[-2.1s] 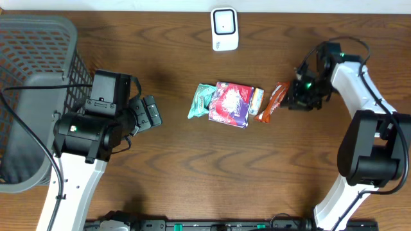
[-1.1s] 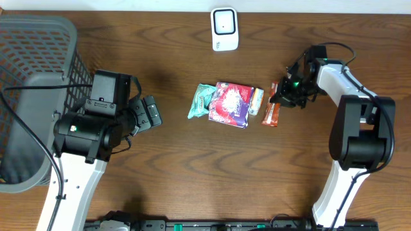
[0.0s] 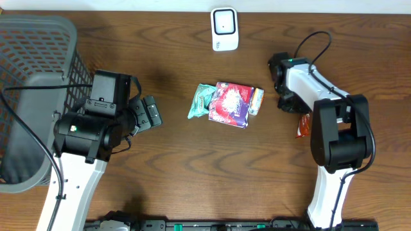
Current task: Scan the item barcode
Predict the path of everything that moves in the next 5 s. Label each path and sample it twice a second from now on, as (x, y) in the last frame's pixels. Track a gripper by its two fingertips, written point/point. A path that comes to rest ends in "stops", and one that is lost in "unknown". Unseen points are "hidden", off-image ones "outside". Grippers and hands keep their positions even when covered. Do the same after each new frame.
red-orange candy bar: (304, 115) (303, 114) (303, 114) (306, 113) (314, 111) (315, 111) (303, 114) (296, 111) (296, 111) (296, 111) (292, 102)
robot's right gripper: (302, 111)/(306, 112) (284, 86)/(308, 90) (309, 92)/(332, 102) (296, 102)/(305, 107) (313, 105)/(313, 105) (317, 94)/(317, 94) (297, 99)/(309, 101) (293, 75)/(316, 78) (287, 106)/(316, 111) (288, 109)/(305, 115) (290, 117)/(291, 117)

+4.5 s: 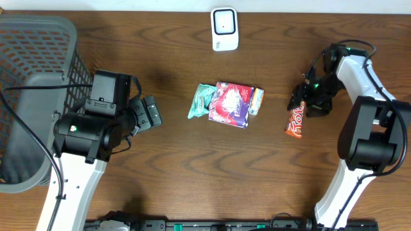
red-orange candy bar: (296, 111) (291, 99) (264, 44) (235, 24) (273, 36) (352, 50) (392, 84) (398, 92) stops
robot's right gripper: (288, 110)/(305, 116) (289, 115)/(289, 115) (268, 42)/(268, 42) (220, 25)/(220, 25) (232, 38)/(232, 38) (345, 49)/(345, 49) (370, 55)/(394, 76) (312, 53)/(340, 66) (256, 83)/(280, 83) (248, 103)/(266, 101) (270, 104)/(289, 103)

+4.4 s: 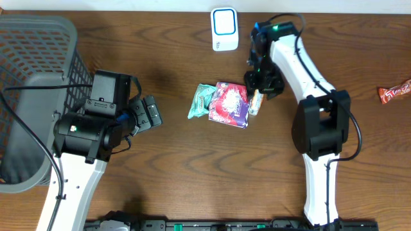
small orange tissue pack: (256, 101) (262, 104) (267, 106) (270, 107) (269, 106) (259, 99) (241, 102) (231, 93) (225, 83) (220, 81) hidden
robot's right gripper: (248, 100)/(266, 99) (266, 104)/(285, 103) (266, 105)/(288, 105) (277, 103)/(292, 108) (271, 109)/(275, 112) (263, 102)/(263, 102) (244, 101)/(244, 101) (227, 97)/(227, 97) (228, 84)/(228, 84) (221, 68)/(221, 68) (226, 13)/(226, 13)

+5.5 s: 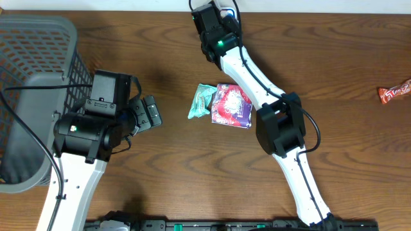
small orange tissue pack: hidden hidden (369, 83) (399, 71) stops
pink and purple packet: (232, 106) (232, 106) (232, 106) (232, 106) (232, 106) (233, 106) (233, 106) (239, 98) (246, 87) (243, 87) (235, 92)
robot's right gripper: (232, 23)/(232, 23) (286, 25)/(286, 25) (365, 64)/(395, 72) (326, 64)/(354, 78) (248, 86)/(272, 92) (232, 91)/(256, 94) (237, 108)/(246, 109) (238, 92)/(238, 92) (243, 81)/(243, 81) (289, 77)/(289, 77) (265, 92)/(268, 92)

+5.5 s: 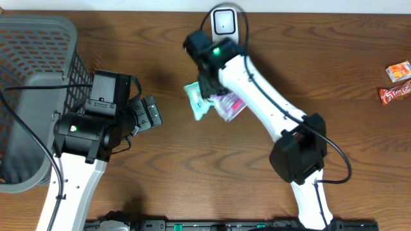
pink and purple packet: (226, 98) (227, 98) (227, 98) (227, 98) (229, 98) (266, 88) (257, 97) (257, 97) (251, 98) (226, 105) (225, 101)
robot's right gripper: (210, 90)/(233, 85) (219, 84)/(247, 78) (217, 70)/(243, 67) (227, 87)/(243, 89) (238, 92)/(239, 92) (275, 77)/(277, 77) (234, 98)/(257, 93) (243, 75)/(275, 71) (248, 93)/(271, 92) (215, 99)/(238, 96) (230, 96)/(252, 94)

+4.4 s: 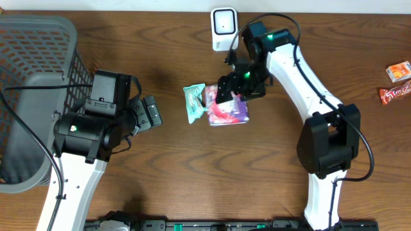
small orange tissue pack: (399, 71) (399, 71) (399, 71) (399, 71) (399, 71) (399, 71) (403, 71) (406, 71) stops
pink and purple packet: (227, 105) (225, 105) (222, 88) (221, 59) (225, 14) (246, 24) (310, 49) (374, 74) (387, 80) stops
teal wrapped packet: (195, 103) (195, 103) (193, 102) (191, 101) (191, 101) (191, 101) (191, 101) (191, 101) (191, 101) (191, 101) (205, 97)
robot's right gripper: (216, 101)/(239, 99) (230, 93)/(253, 90) (226, 111)/(237, 110) (226, 54)/(226, 54) (229, 12)/(230, 12) (260, 25)/(261, 25) (365, 50)/(384, 65) (326, 56)/(352, 74) (221, 75)/(247, 75) (187, 100)/(210, 95) (198, 105)/(198, 105)

